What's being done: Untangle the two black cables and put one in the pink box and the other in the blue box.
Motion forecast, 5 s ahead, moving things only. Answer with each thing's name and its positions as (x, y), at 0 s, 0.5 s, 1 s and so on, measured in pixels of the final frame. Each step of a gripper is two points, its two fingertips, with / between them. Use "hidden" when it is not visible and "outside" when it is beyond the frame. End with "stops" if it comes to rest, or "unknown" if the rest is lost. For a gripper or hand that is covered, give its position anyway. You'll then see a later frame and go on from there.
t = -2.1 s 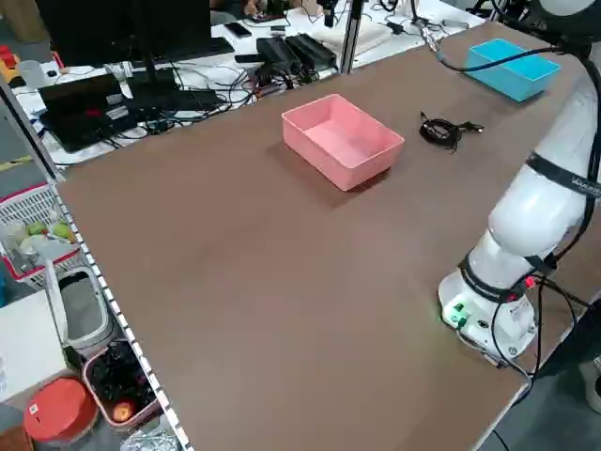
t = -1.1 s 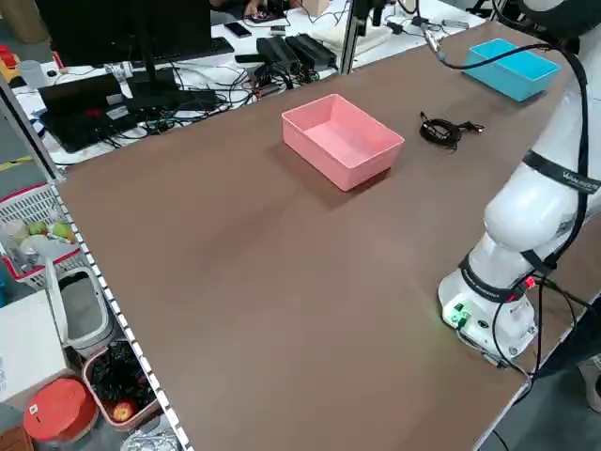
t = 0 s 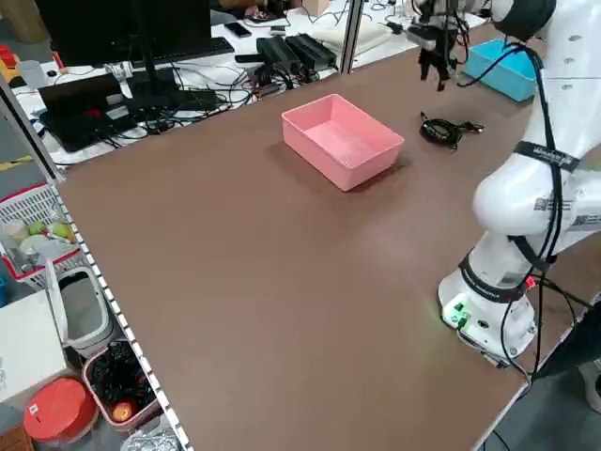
coiled black cable: (447, 133) (447, 133) (447, 133) (447, 133) (446, 130) (445, 127) (451, 99) (461, 85) (473, 75) (482, 67) (481, 66)
black robot gripper: (424, 80)/(440, 91) (420, 96)/(439, 107) (418, 111)/(439, 121) (419, 119)/(439, 129) (423, 118)/(436, 124) (427, 117)/(432, 120) (432, 88)/(437, 91) (442, 75)/(446, 77) (452, 66)/(457, 68) (461, 59)/(466, 61) (461, 58)/(466, 60)

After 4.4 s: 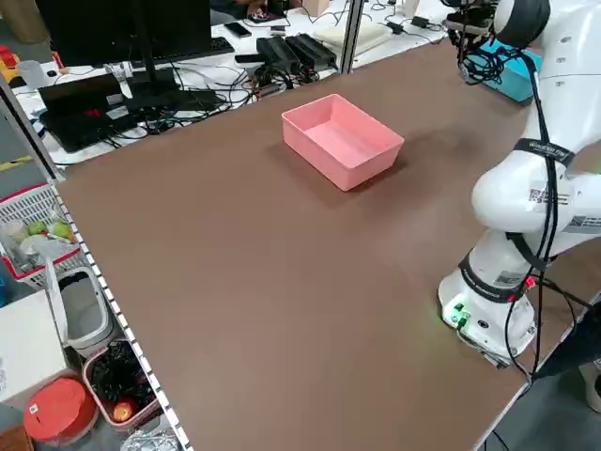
coiled black cable: (482, 67) (481, 66) (481, 65) (474, 67) (462, 71) (451, 75) (406, 92) (361, 109) (345, 130) (339, 138) (335, 142)
black robot gripper: (461, 59)/(466, 61) (461, 58)/(466, 60) (461, 57)/(466, 59) (455, 58)/(459, 60) (444, 62)/(449, 63) (434, 65)/(439, 67) (389, 80)/(393, 81) (344, 96)/(348, 96) (334, 112)/(342, 108) (335, 85)/(346, 83) (338, 48)/(351, 50)

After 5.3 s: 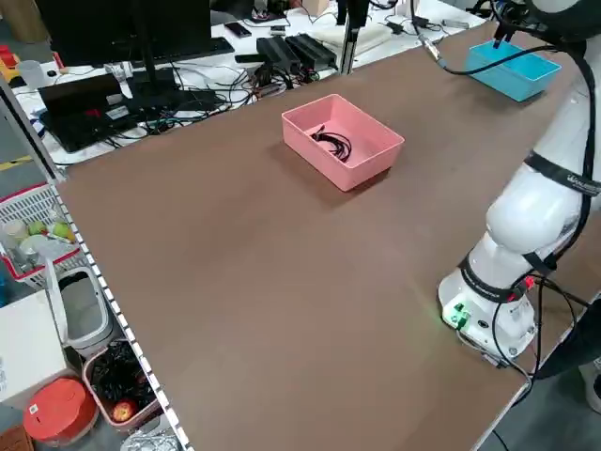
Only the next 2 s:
black robot gripper: (340, 25)/(355, 30) (339, 22)/(359, 18) (338, 19)/(362, 9) (337, 21)/(365, 15) (336, 22)/(366, 18)

